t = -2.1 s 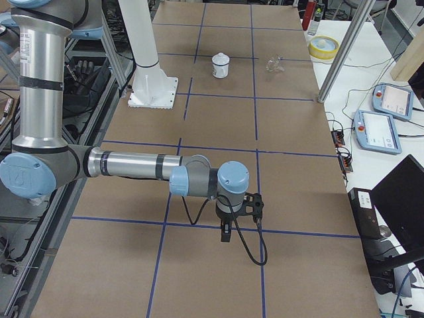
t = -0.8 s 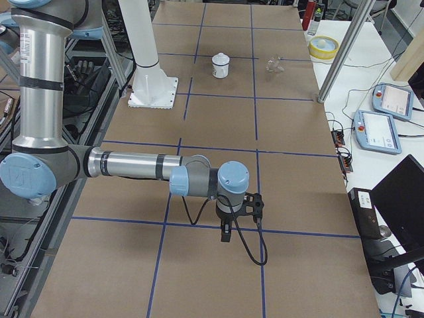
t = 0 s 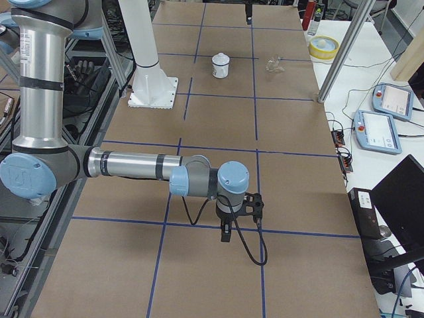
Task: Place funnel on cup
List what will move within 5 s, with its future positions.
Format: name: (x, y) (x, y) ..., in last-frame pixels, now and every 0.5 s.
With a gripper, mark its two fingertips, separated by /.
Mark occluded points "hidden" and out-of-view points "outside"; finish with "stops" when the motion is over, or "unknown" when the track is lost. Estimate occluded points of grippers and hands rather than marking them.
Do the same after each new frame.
white lid with knob: (221, 58) (221, 58) (221, 58) (221, 58) (221, 58) (221, 58) (221, 58) (221, 56) (221, 49) (221, 42) (219, 41)
robot's left gripper: (246, 24)/(247, 27) (244, 29)/(249, 32) (241, 40)/(245, 42) (227, 47)/(228, 52) (217, 50)/(219, 57) (219, 53)/(221, 60) (219, 55)/(221, 60) (219, 55)/(221, 60) (219, 56)/(220, 59) (219, 46)/(220, 49) (217, 29)/(217, 31)

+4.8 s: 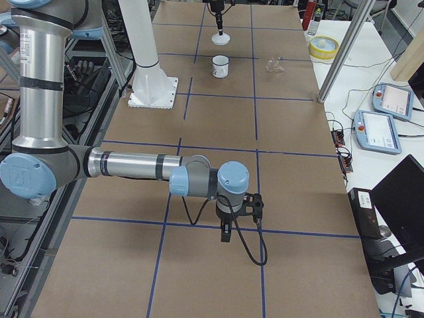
white lid with knob: (221, 38) (218, 45) (215, 51) (212, 57) stops
robot's left gripper: (219, 35)/(220, 37) (216, 32)/(216, 34) (215, 47)/(215, 50) (211, 55)/(211, 57) (211, 56)/(211, 58) (211, 56)/(211, 58) (212, 50)/(212, 56) (225, 43)/(230, 45) (246, 52)/(257, 49) (262, 63)/(274, 58) (269, 64)/(279, 59)

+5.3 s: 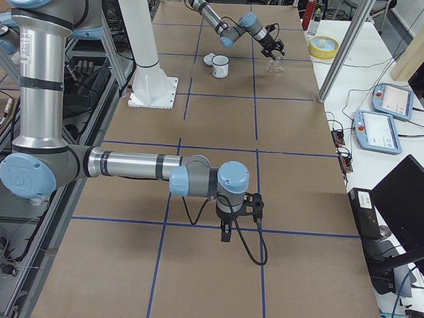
clear funnel: (274, 65) (275, 65) (276, 65) (276, 62) (274, 55) (260, 46) (235, 36) (222, 40) (219, 48) (219, 55) (219, 58)
robot's left gripper: (273, 62)/(282, 58) (275, 61)/(283, 57) (278, 61)/(283, 59) (280, 60)/(281, 60) (281, 53)/(281, 52) (267, 40)/(268, 40) (240, 34)/(240, 34) (223, 41)/(223, 42) (226, 55)/(226, 55) (224, 62)/(225, 63) (222, 65)/(222, 65)

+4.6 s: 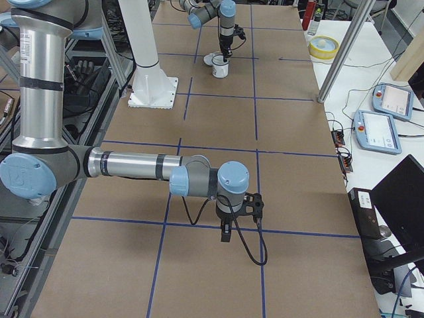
robot's left gripper: (224, 63)/(224, 64) (221, 65)/(222, 65) (221, 65)/(221, 65) (220, 59)/(224, 65) (228, 38)/(229, 46) (237, 17)/(235, 23) outside/(232, 3) outside outside outside outside

